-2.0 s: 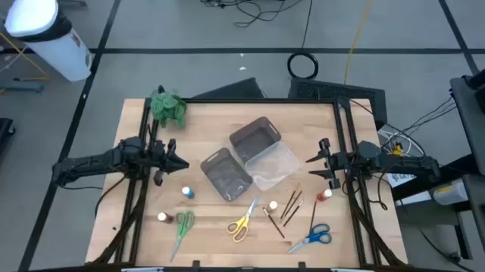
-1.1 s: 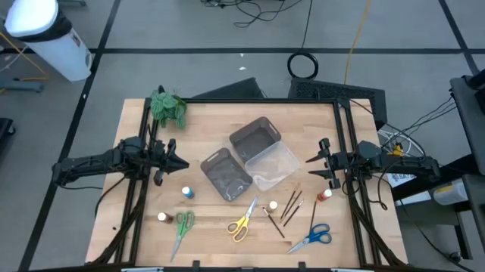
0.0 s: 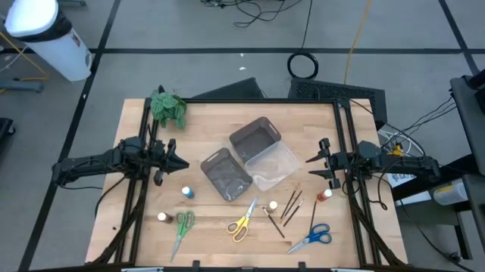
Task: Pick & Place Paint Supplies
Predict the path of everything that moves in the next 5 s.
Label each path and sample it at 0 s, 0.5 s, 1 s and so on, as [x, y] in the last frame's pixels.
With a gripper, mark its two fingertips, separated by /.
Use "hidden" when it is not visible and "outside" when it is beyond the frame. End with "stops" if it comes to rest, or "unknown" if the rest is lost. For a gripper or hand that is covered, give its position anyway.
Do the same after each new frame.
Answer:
robot's right gripper: [306, 173]/[304, 165] [306, 173]/[304, 165] [306, 173]/[304, 165] [306, 173]/[304, 165] [306, 173]/[304, 165] [306, 173]/[304, 164] [315, 170]/[312, 161] [321, 164]/[316, 156] [347, 186]/[333, 174] [310, 195]/[304, 179] [323, 192]/[326, 178]

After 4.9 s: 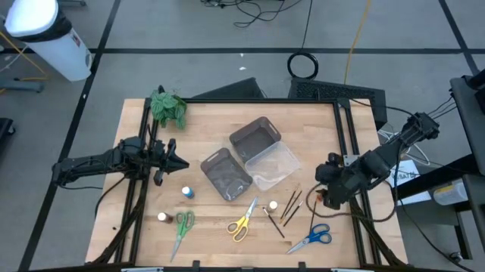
red paint bottle with white cap: [324, 195] [324, 195] hidden hidden hidden hidden hidden hidden hidden hidden [310, 185]
robot's right gripper: [318, 191]/[320, 177] [329, 194]/[332, 181] [325, 195]/[328, 183] [325, 195]/[328, 182] [326, 197]/[330, 184] [326, 197]/[328, 186] [330, 197]/[331, 189] [328, 198]/[330, 190] [326, 195]/[327, 187] [326, 193]/[326, 187] [318, 187]/[318, 181]

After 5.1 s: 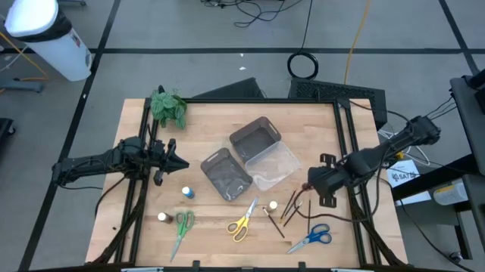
red paint bottle with white cap: [310, 185] [280, 168] [260, 133] hidden hidden hidden [264, 129] stops
robot's right gripper: [314, 186]/[315, 180] [284, 166]/[284, 161] [262, 132]/[263, 127] [266, 123]/[267, 118] [268, 129]/[269, 125] [267, 131]/[269, 123] [281, 125]/[284, 116] [288, 180]/[287, 168] [286, 221]/[278, 207] [275, 217]/[268, 202] [275, 209]/[268, 195]

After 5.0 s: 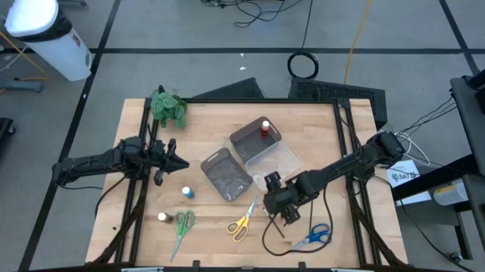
yellow paint bottle with white cap: hidden hidden hidden hidden hidden hidden hidden hidden [277, 190] [275, 167] [276, 152]
robot's right gripper: [275, 209]/[268, 195] [275, 210]/[270, 199] [273, 210]/[269, 200] [272, 208]/[269, 201] [272, 208]/[269, 202] [272, 208]/[270, 201] [273, 207]/[271, 200] [277, 203]/[275, 196] [278, 190]/[276, 183] [276, 166]/[276, 159] [277, 151]/[277, 144]

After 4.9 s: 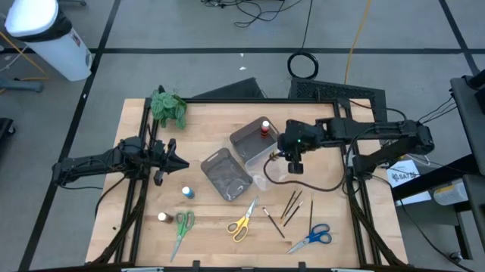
yellow paint bottle with white cap: [276, 155] [275, 140] [271, 125] [270, 131] [270, 135] stops
robot's right gripper: [277, 154]/[277, 147] [276, 138]/[277, 131] [272, 123]/[273, 117] [268, 130]/[269, 125] [267, 135]/[268, 130] [268, 134]/[270, 129] [269, 134]/[270, 129] [269, 134]/[270, 129] [268, 136]/[270, 126] [273, 127]/[276, 117] [285, 139]/[287, 127]

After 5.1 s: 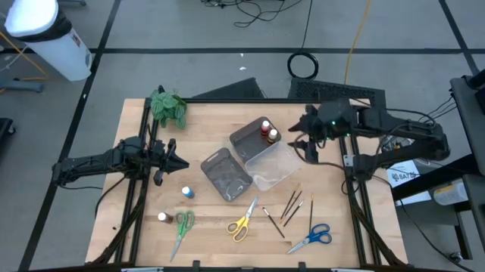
robot's left gripper: [189, 165]/[189, 167] [189, 165]/[189, 167] [189, 165]/[189, 167] [189, 165]/[189, 167] [189, 165]/[189, 167] [189, 165]/[189, 167] [189, 165]/[189, 167] [189, 165]/[189, 167] [189, 165]/[189, 167] [186, 155]/[186, 157] [185, 143]/[185, 144]
robot's right gripper: [287, 144]/[287, 132] [287, 153]/[287, 141] [289, 153]/[288, 141] [296, 156]/[294, 144] [291, 162]/[290, 151] [295, 173]/[291, 162] [297, 176]/[292, 164] [297, 176]/[292, 164] [296, 177]/[291, 165] [294, 171]/[291, 159] [295, 164]/[292, 152]

